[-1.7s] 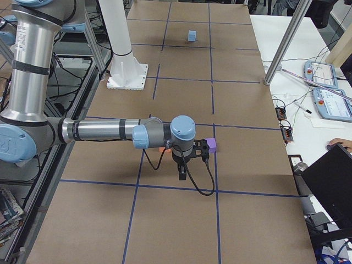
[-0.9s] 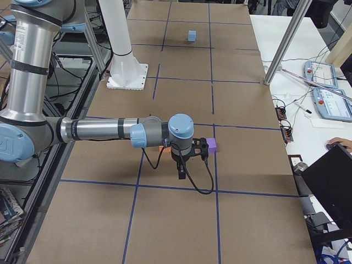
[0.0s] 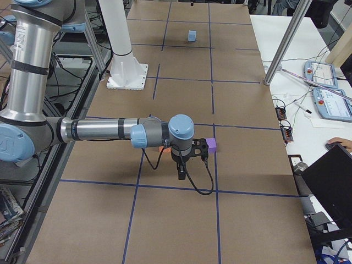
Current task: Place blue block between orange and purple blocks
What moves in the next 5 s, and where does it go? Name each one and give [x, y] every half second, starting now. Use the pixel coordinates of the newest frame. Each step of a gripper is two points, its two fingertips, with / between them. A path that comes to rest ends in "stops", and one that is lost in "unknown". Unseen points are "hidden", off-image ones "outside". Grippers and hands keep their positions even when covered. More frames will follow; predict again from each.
light blue block: [192, 36] [192, 36] [192, 36] [192, 36] [192, 37] [193, 49] [193, 65] [192, 73] [190, 78] stops
robot's left gripper: [194, 3]/[191, 7] [195, 16]/[193, 20] [192, 29]/[191, 33] [191, 35]/[190, 40] [191, 37]/[190, 42] [198, 44]/[197, 47] [193, 64]/[192, 67] [190, 76]/[190, 80] [192, 74]/[190, 81] [199, 57]/[198, 62] [200, 32]/[198, 36]
robot's right gripper: [180, 158]/[181, 176] [181, 158]/[182, 176] [181, 158]/[182, 176] [181, 158]/[183, 176] [181, 158]/[182, 176] [181, 158]/[182, 176] [180, 156]/[183, 174] [181, 151]/[183, 168] [193, 129]/[195, 145] [201, 91]/[200, 104] [197, 70]/[195, 80]

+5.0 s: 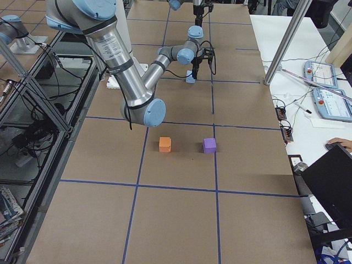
light blue block: [190, 78] [190, 78] [190, 78] [191, 82] [194, 94] [195, 106] [190, 128] [189, 135] [187, 142] stops
robot's left gripper: [200, 32]/[198, 36] [198, 23]/[196, 27] stops
robot's right gripper: [197, 70]/[195, 80] [196, 66]/[194, 74] [193, 72]/[192, 80] [191, 76]/[190, 82] [197, 80]/[196, 85] [194, 104]/[194, 110] [190, 125]/[189, 132] [187, 136]/[186, 143] [186, 140]/[185, 147] [186, 141]/[185, 148] [188, 136]/[187, 148]

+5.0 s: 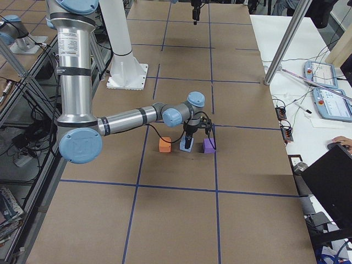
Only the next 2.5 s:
robot's left gripper: [197, 22]/[195, 26] [197, 18]/[194, 23] [201, 3]/[196, 8] outside outside outside
robot's right gripper: [188, 136]/[187, 148] [190, 138]/[190, 152] [186, 154]/[187, 172] [183, 160]/[184, 179] [181, 166]/[182, 186] [180, 168]/[181, 188]

